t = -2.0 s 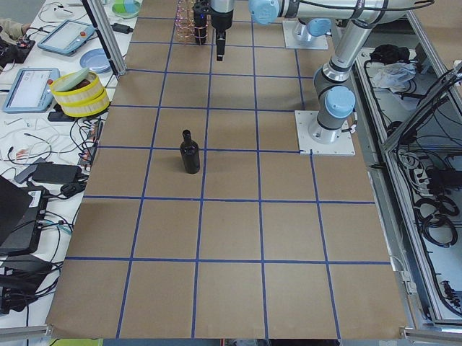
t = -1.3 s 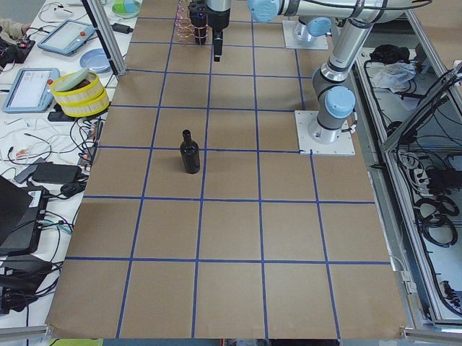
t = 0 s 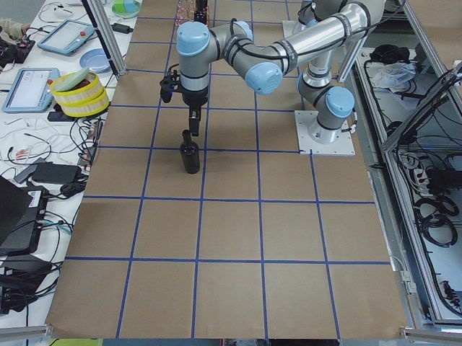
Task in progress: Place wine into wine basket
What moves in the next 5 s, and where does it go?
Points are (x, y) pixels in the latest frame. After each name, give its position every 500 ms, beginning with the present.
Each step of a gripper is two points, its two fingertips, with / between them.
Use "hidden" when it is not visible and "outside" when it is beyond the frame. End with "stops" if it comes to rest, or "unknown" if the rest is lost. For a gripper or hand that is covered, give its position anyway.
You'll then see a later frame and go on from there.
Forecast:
dark wine bottle: (190, 154) (190, 154) (190, 154) (190, 154) (190, 154) (190, 154) (190, 152) (195, 134) (199, 115) (212, 100) (226, 85)
robot's left gripper: (196, 134)/(198, 115) (189, 144)/(192, 124) (184, 144)/(187, 125) (186, 148)/(187, 129) (187, 149)/(188, 132) (187, 146)/(188, 136) (187, 145)/(188, 138) (187, 135)/(188, 128) (197, 103)/(198, 97) (223, 76)/(223, 70) (239, 61)/(239, 56)

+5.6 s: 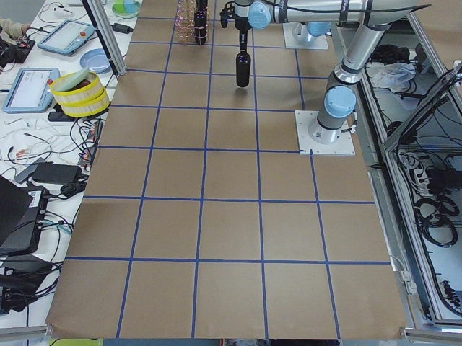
robot's left gripper: (243, 55)/(243, 50) (244, 54)/(244, 49) (246, 55)/(246, 51) (247, 55)/(247, 51) (247, 56)/(247, 51) (246, 56)/(246, 46) (237, 49)/(238, 37) (222, 62)/(222, 48) (214, 76)/(213, 60) (217, 62)/(214, 48) (219, 62)/(216, 48)
robot's right gripper: outside outside outside outside outside outside (237, 16)/(238, 6) (239, 23)/(241, 13) (238, 30)/(240, 19) (244, 44)/(246, 32) (248, 54)/(250, 42)

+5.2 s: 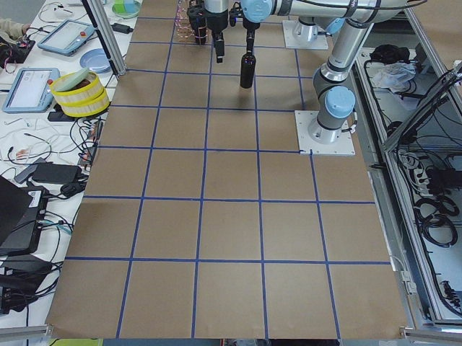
dark wine bottle: (248, 68) (243, 61) (239, 54) (235, 47) hidden hidden hidden hidden hidden (199, 13) (200, 16)
robot's right gripper: (247, 55)/(248, 43) (247, 54)/(247, 48) (247, 53)/(247, 49) (236, 33)/(236, 29) (225, 1)/outside outside outside outside outside outside outside

